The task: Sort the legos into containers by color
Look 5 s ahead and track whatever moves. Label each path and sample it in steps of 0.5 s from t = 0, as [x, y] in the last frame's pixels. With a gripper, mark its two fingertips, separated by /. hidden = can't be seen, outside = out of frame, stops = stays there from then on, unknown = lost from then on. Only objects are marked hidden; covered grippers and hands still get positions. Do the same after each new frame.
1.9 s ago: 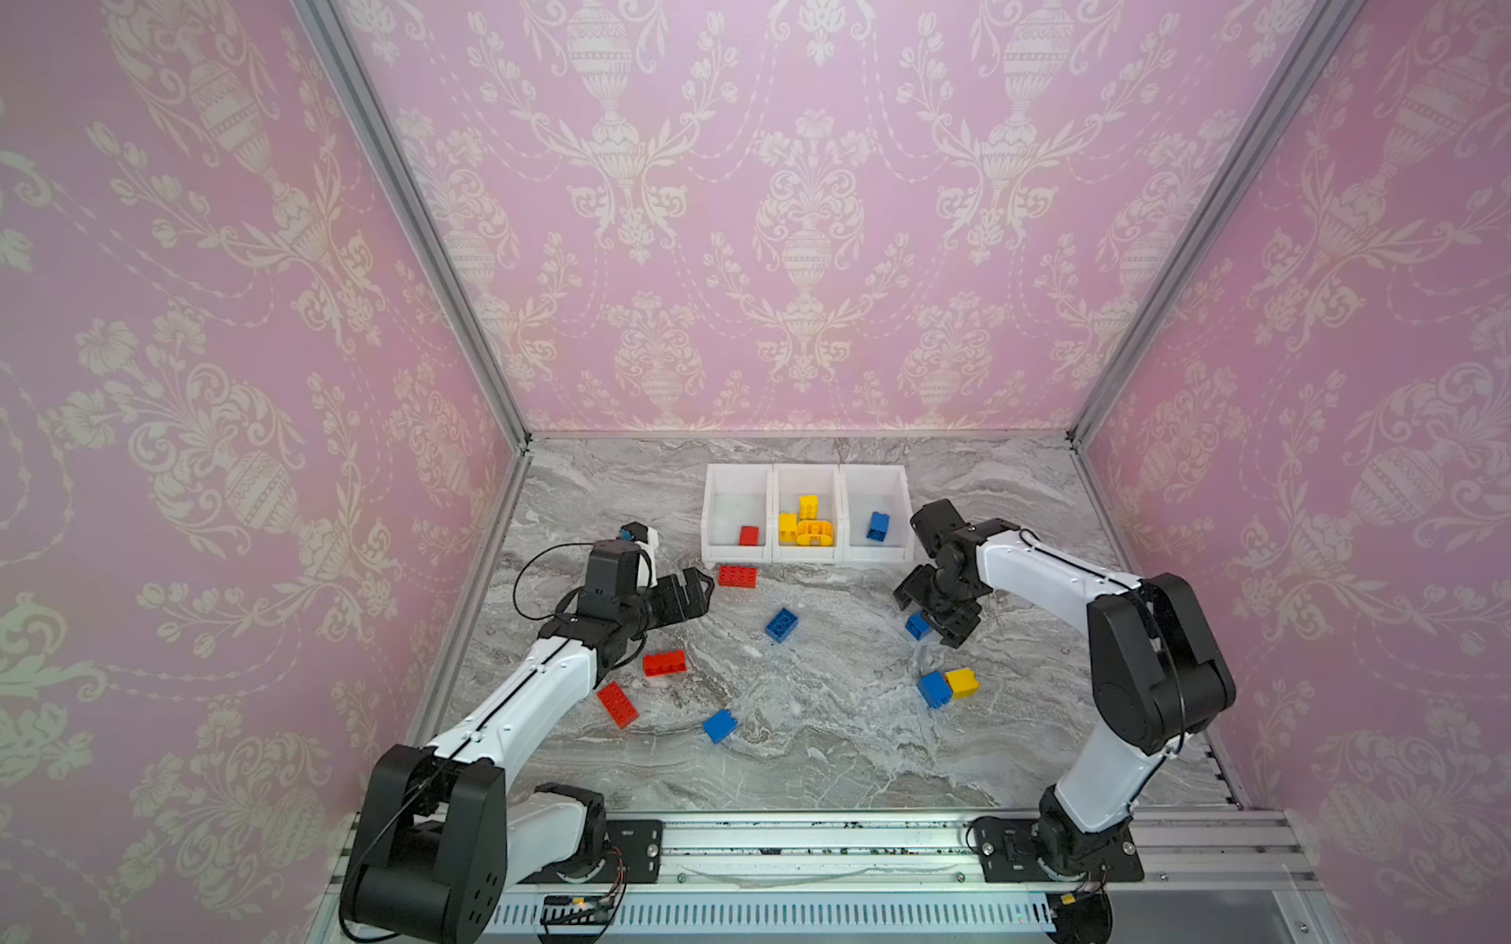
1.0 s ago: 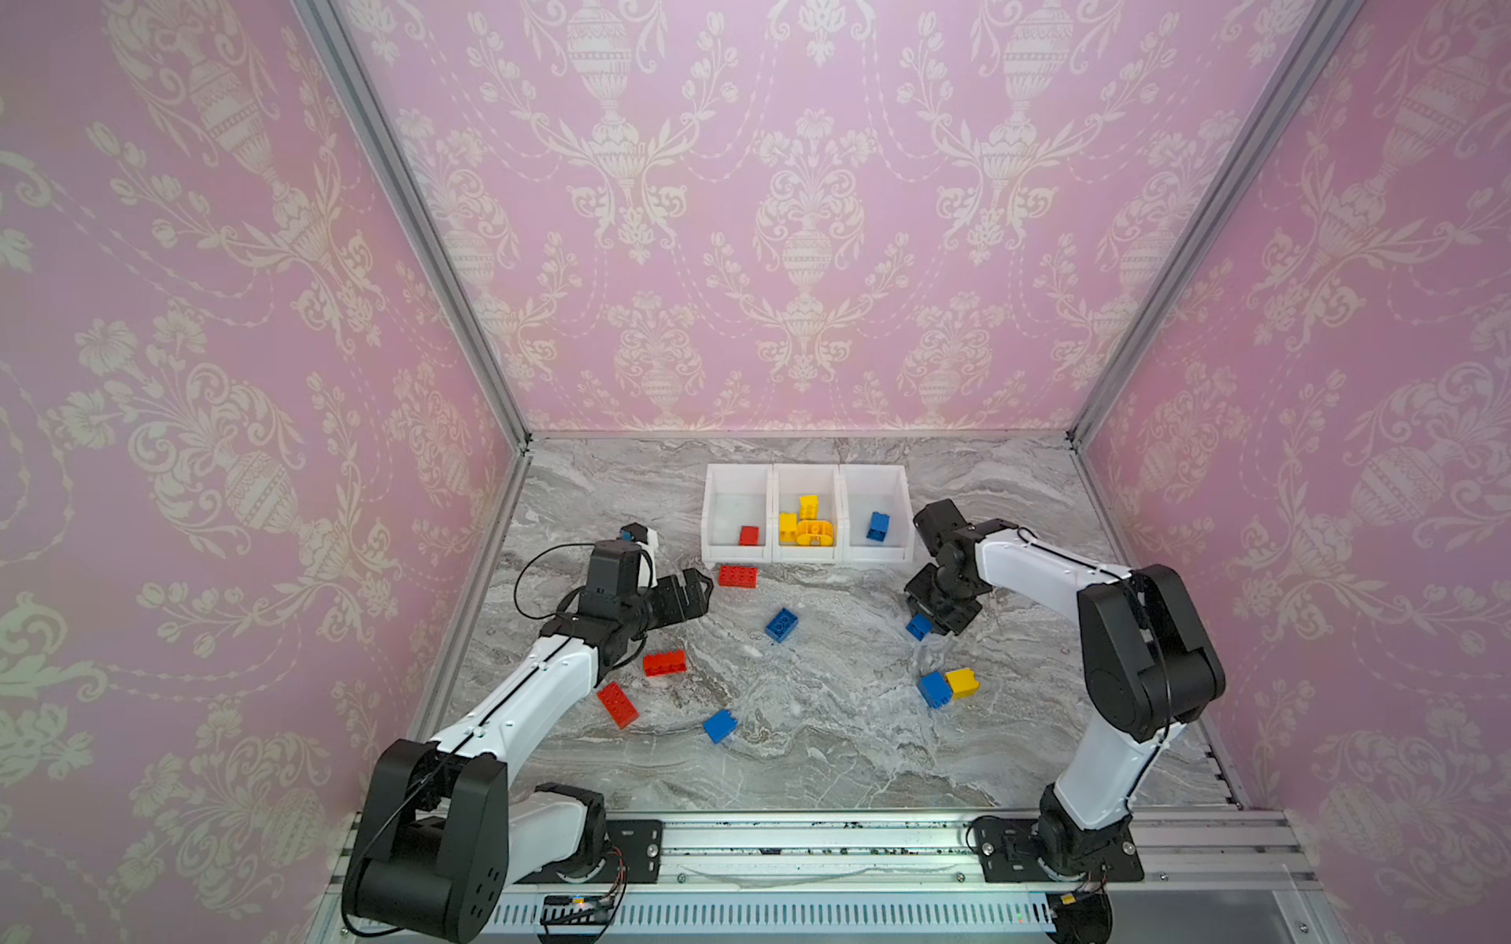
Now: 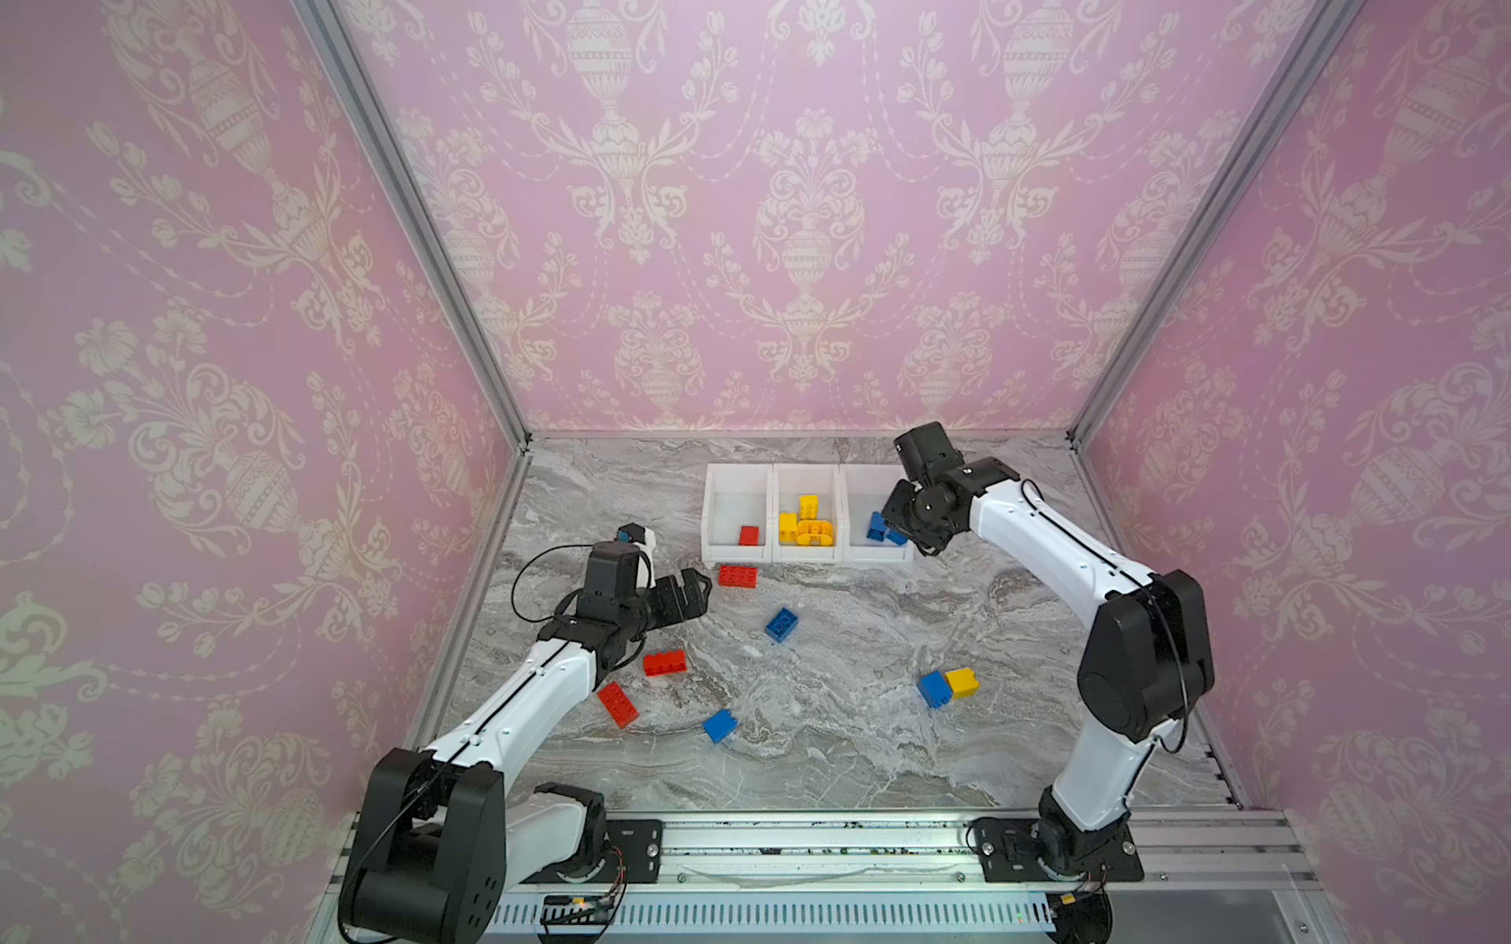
small blue lego brick: [897, 533] [871, 505] [869, 510] [874, 507] hidden [874, 507] stops
robot's left gripper: [660, 598]/[709, 584] [659, 601]/[709, 587] [658, 603]/[708, 589] [656, 607]/[707, 593] [684, 590]/[739, 587] [714, 576]/[766, 580] [714, 573]/[763, 579] [720, 576]/[757, 579] [721, 575]/[756, 578] [720, 571]/[757, 574] [729, 506]/[766, 510]
robot's right gripper: [893, 521]/[909, 530] [867, 493]/[883, 500] [849, 481]/[882, 495] [847, 478]/[885, 493] [845, 488]/[896, 506] [863, 544]/[913, 560] [876, 550]/[925, 566] stops

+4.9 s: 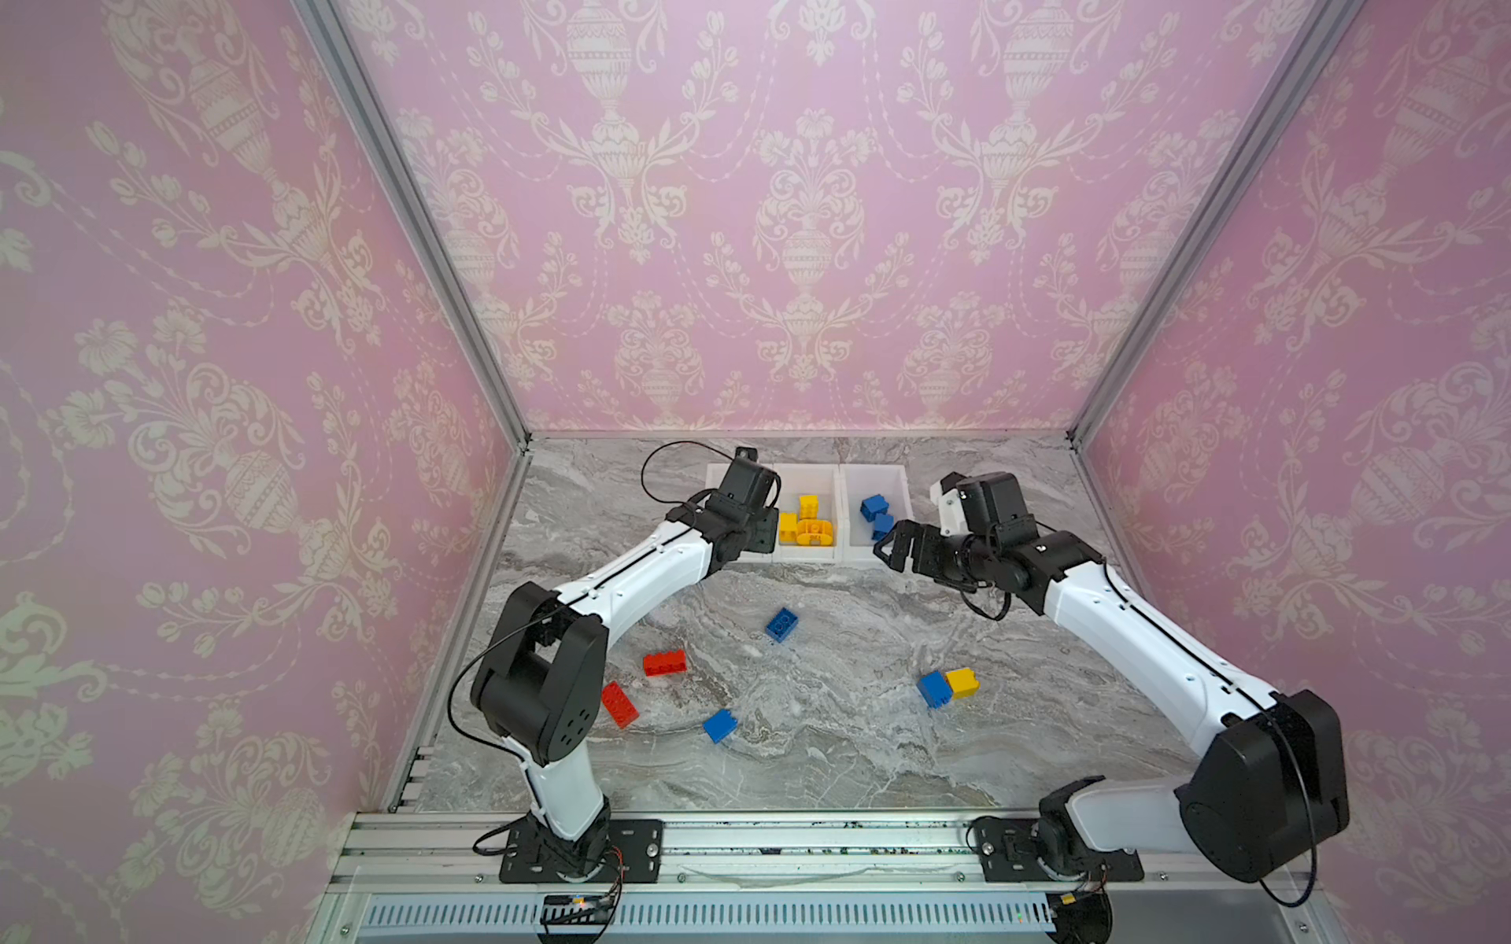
yellow lego brick: [961, 682] [961, 682] [961, 682] [961, 682] [961, 682] [961, 682] [961, 682] [959, 682] [956, 673] [924, 621] [874, 548]
robot's left gripper: [727, 520]/[765, 524] [720, 505]/[755, 508] [715, 498]/[760, 502] [715, 501]/[762, 505] [705, 527]/[759, 529] [690, 542]/[747, 542] [686, 554]/[743, 553] [685, 556]/[742, 554] [682, 559]/[740, 557] [672, 580]/[729, 575] [667, 592]/[723, 585]
robot's right gripper: [875, 549]/[924, 565] [879, 543]/[928, 559] [879, 544]/[928, 560] [888, 560]/[940, 577] [922, 623]/[976, 661] [946, 641]/[987, 687] [941, 661]/[972, 705] [946, 670]/[967, 703] [951, 673]/[963, 692] [931, 599]/[944, 616] [859, 529]/[875, 538]

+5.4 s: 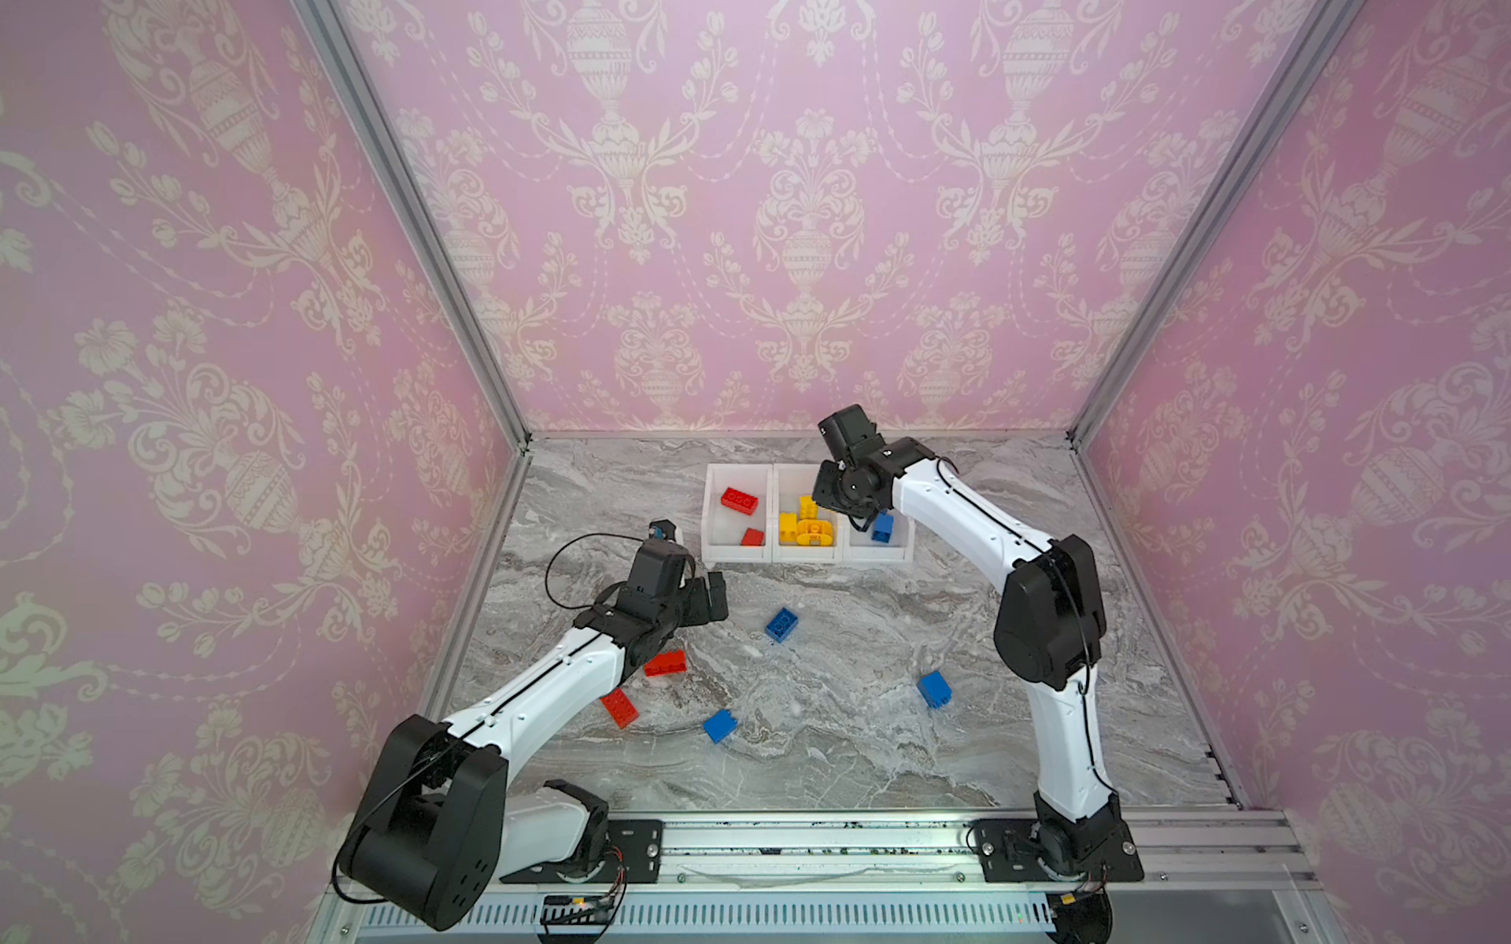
square blue lego brick: [935, 689] [935, 689] [935, 689] [935, 689] [935, 689] [935, 689] [935, 689] [935, 689] [935, 689] [929, 675] [909, 632]
robot's right gripper: [824, 495]/[841, 500] [813, 487]/[831, 490] [807, 487]/[840, 489] [809, 490]/[844, 491] [834, 546]/[881, 543] [872, 615]/[922, 609] [898, 673]/[948, 666] [913, 691]/[951, 686] [925, 689]/[947, 686] [922, 685]/[941, 683] [898, 629]/[917, 628]

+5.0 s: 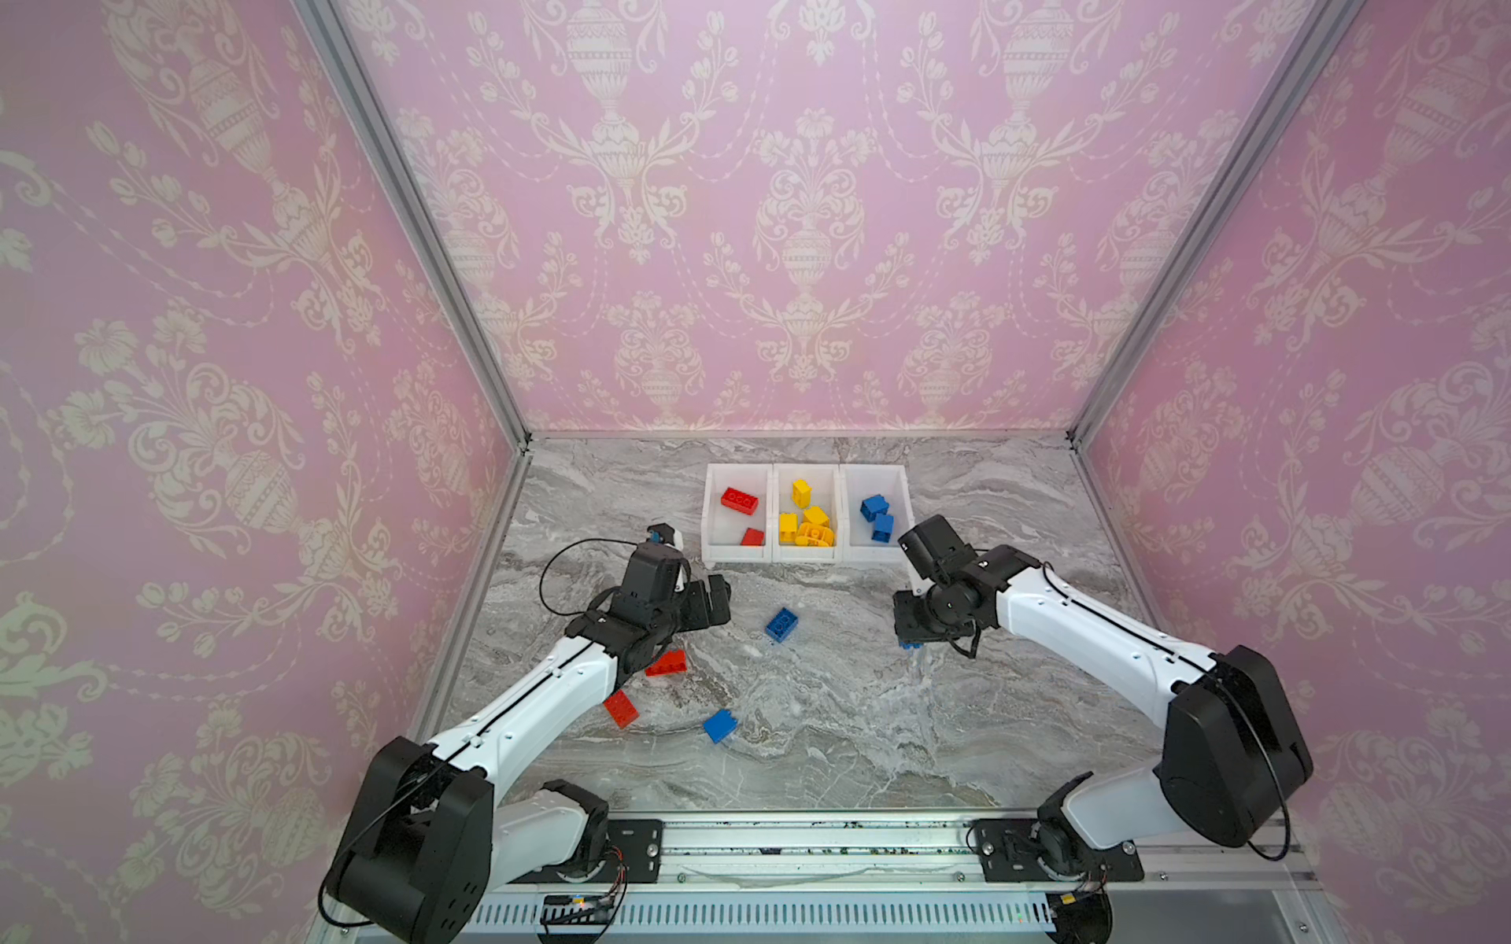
square blue lego brick: [909, 632] [889, 579] [868, 525] [862, 533] [865, 533] hidden [864, 533] stops
robot's left gripper: [673, 598]/[728, 590] [679, 594]/[733, 586] [678, 595]/[732, 587] [676, 596]/[731, 588] [668, 606]/[724, 597] [648, 629]/[708, 620] [640, 660]/[701, 652] [636, 662]/[697, 653] [641, 663]/[693, 654] stops
robot's right gripper: [898, 629]/[917, 628] [863, 531]/[881, 531] [858, 506]/[875, 506] [852, 511]/[883, 511] [847, 510]/[884, 510] [842, 515]/[896, 514] [854, 548]/[908, 548] stops

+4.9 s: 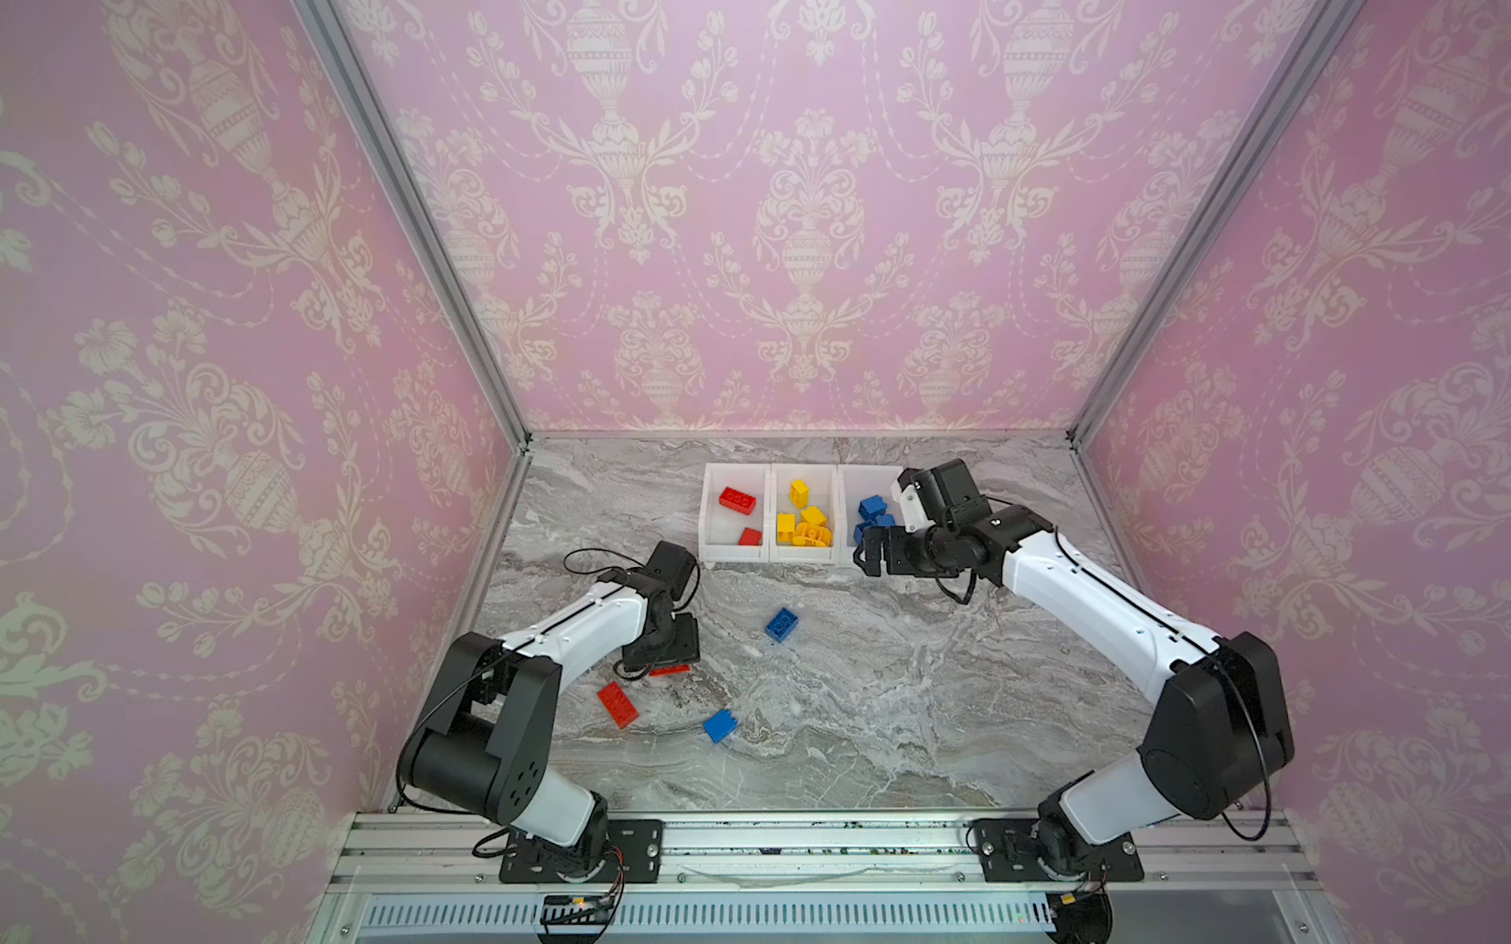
long red lego brick: [668, 663] [669, 655] hidden hidden hidden hidden [734, 514] hidden [732, 512] stops
robot's left gripper: [649, 662]/[689, 656] [648, 658]/[688, 652] [670, 585]/[711, 580] [702, 519]/[741, 518] [719, 503]/[755, 505] [719, 497]/[760, 500] [714, 498]/[758, 501] [693, 525]/[743, 524] [650, 547]/[704, 540] [641, 557]/[695, 547] [637, 559]/[691, 549]
robot's right gripper: [855, 557]/[909, 559] [856, 559]/[909, 560] [862, 586]/[916, 591] [865, 588]/[918, 595] [868, 585]/[922, 593] [870, 590]/[923, 597] [863, 593]/[917, 600] [819, 616]/[874, 625] [762, 593]/[818, 610] [763, 611]/[806, 631] [769, 619]/[796, 632]

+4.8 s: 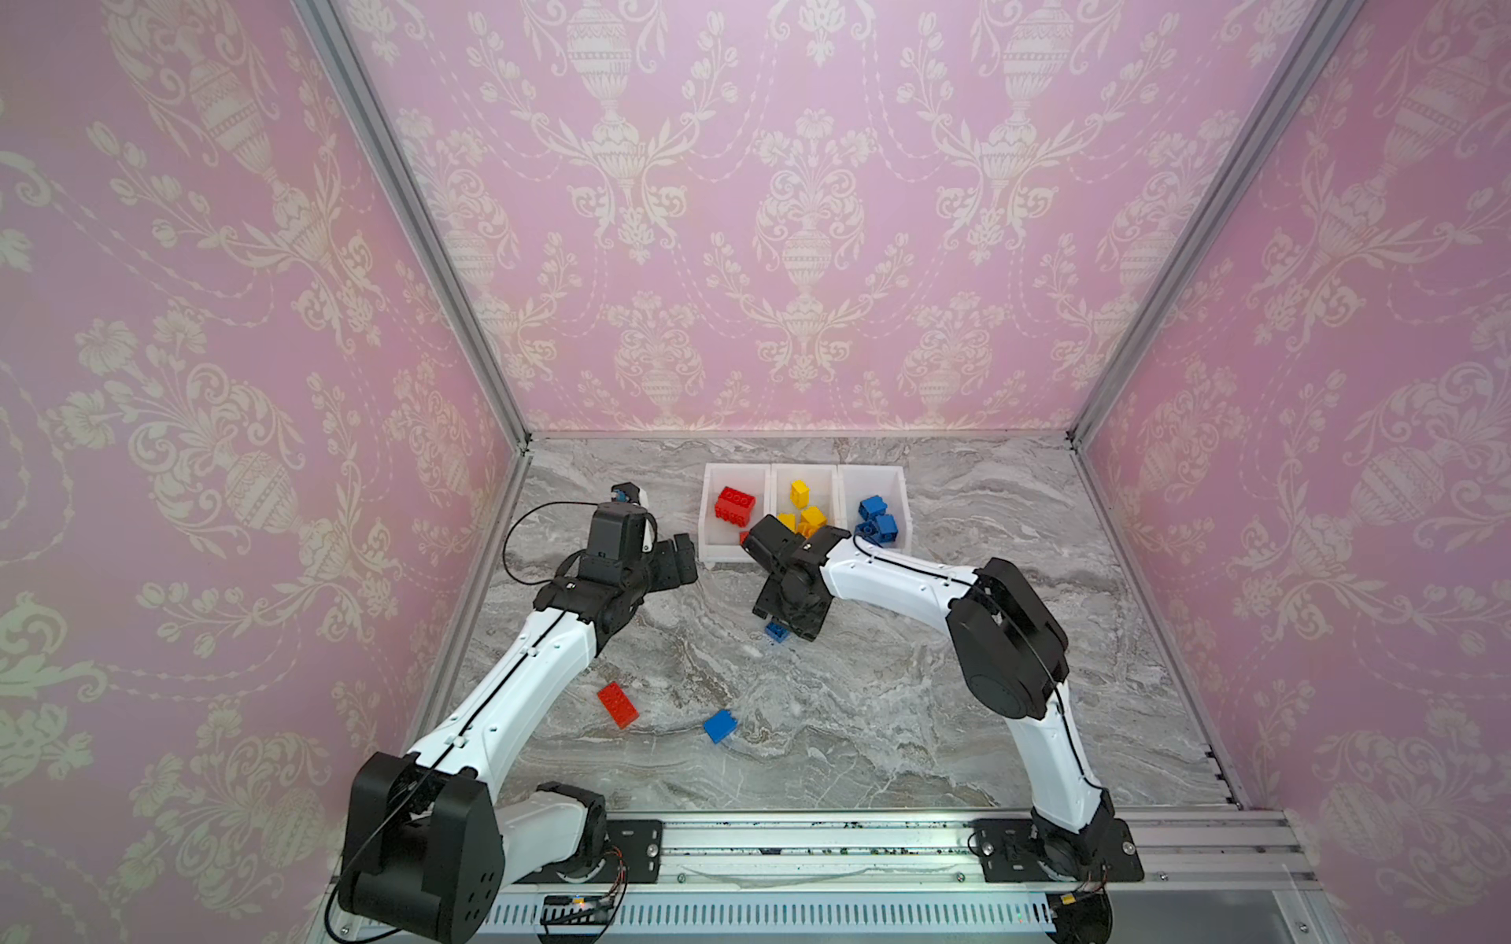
rectangular blue lego brick: [781, 623] [781, 623] [789, 618] hidden [871, 514] stops
robot's left gripper: [638, 558]/[692, 548] [637, 559]/[691, 549] [638, 567]/[692, 556] [641, 570]/[694, 558] [642, 574]/[694, 562] [645, 575]/[697, 562] [645, 575]/[697, 562] [644, 586]/[697, 573] [625, 626]/[683, 606] [611, 674]/[667, 648] [603, 701]/[649, 675]
robot's right gripper: [766, 615]/[797, 631] [773, 620]/[790, 628] [784, 605]/[801, 613] [830, 549]/[846, 558] [870, 506]/[886, 514] [855, 488]/[876, 497] [848, 492]/[877, 504] [849, 495]/[890, 510] [847, 525]/[900, 537] [848, 549]/[900, 557] [845, 546]/[897, 555]

